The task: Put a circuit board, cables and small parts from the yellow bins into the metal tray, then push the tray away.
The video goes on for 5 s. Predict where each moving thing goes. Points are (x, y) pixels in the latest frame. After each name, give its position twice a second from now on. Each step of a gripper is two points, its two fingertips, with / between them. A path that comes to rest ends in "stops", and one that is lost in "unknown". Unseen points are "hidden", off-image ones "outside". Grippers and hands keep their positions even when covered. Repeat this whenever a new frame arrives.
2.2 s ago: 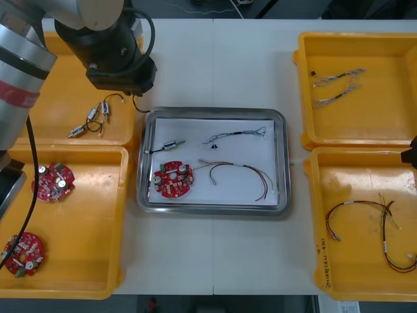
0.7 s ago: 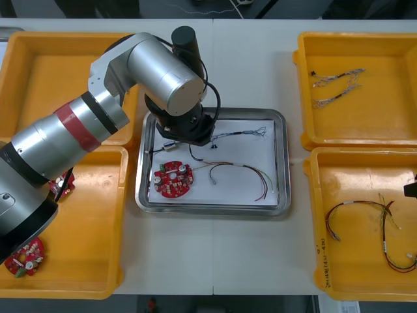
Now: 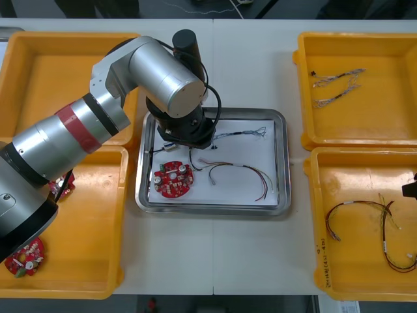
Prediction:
small blue solenoid with black wire: (193, 144) (193, 144) (193, 144) (193, 144) (193, 144) (193, 144) (193, 144) (193, 144) (193, 143) (193, 138) (193, 126)
metal tray: (213, 161) (213, 161) (213, 161) (213, 161) (213, 161) (213, 161) (213, 161) (213, 161) (213, 160) (214, 154) (214, 141)
round red circuit board: (173, 179) (173, 179) (173, 179) (173, 179) (173, 179) (173, 179) (173, 179) (173, 179) (173, 178) (174, 172) (175, 160)
small silver solenoid with black wire: (168, 146) (168, 146) (168, 146) (168, 146) (168, 146) (168, 146) (168, 146) (168, 146) (168, 145) (169, 140) (169, 128)
short gray wire harness: (235, 136) (235, 136) (235, 136) (235, 136) (235, 136) (235, 136) (235, 136) (235, 136) (235, 134) (235, 129) (234, 117)
red, black and yellow cable: (237, 175) (237, 175) (237, 175) (237, 175) (237, 175) (237, 175) (237, 175) (237, 175) (237, 173) (238, 167) (237, 154)
left gripper: (187, 137)/(200, 141) (185, 132)/(199, 137) (162, 129)/(176, 134) (115, 140)/(127, 147) (65, 152)/(74, 161) (38, 163)/(45, 172) (28, 172)/(32, 182) (23, 173)/(28, 183) stops
right gripper: (403, 195)/(403, 187) (400, 194)/(399, 185) (360, 183)/(358, 174) (300, 204)/(295, 196) (266, 225)/(263, 218) (240, 226)/(238, 219) (225, 223)/(224, 216) (219, 221)/(219, 214) (215, 216)/(215, 209) (213, 208)/(213, 201) (211, 194)/(211, 187)

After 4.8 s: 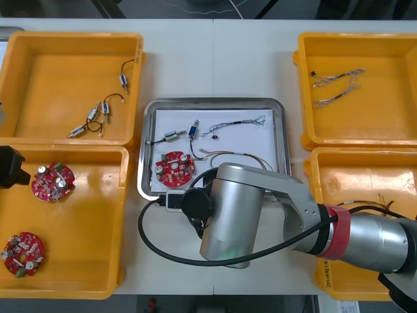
small blue solenoid with black wire: (194, 134) (193, 113) (198, 92) (199, 73) (200, 58) (202, 52) stops
metal tray: (214, 150) (213, 127) (218, 103) (218, 84) (219, 68) (220, 62) stops
round red circuit board: (175, 169) (175, 146) (181, 123) (182, 103) (184, 87) (186, 80) stops
small silver solenoid with black wire: (169, 136) (169, 116) (175, 94) (176, 76) (178, 61) (180, 54) stops
short gray wire harness: (235, 125) (233, 104) (236, 84) (236, 67) (238, 52) (238, 46) stops
red, black and yellow cable: (238, 163) (236, 140) (240, 117) (240, 98) (241, 82) (241, 76) stops
right gripper: (212, 204)/(212, 197) (209, 178)/(209, 171) (208, 152)/(208, 145) (209, 129)/(209, 122) (211, 111)/(211, 105) (212, 105)/(212, 98) (211, 107)/(211, 100) (210, 110)/(210, 104) (248, 120)/(246, 113) (286, 129)/(283, 122) (348, 150)/(346, 142)

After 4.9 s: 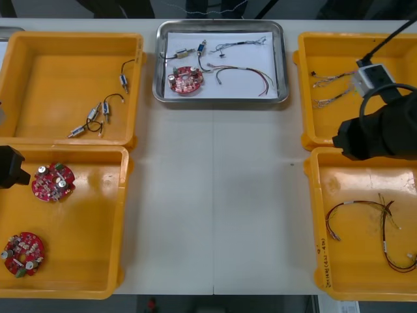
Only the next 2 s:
right gripper: (336, 146)/(334, 138) (399, 167)/(397, 158) (410, 172)/(409, 164) (414, 171)/(414, 163) (414, 171)/(414, 163)

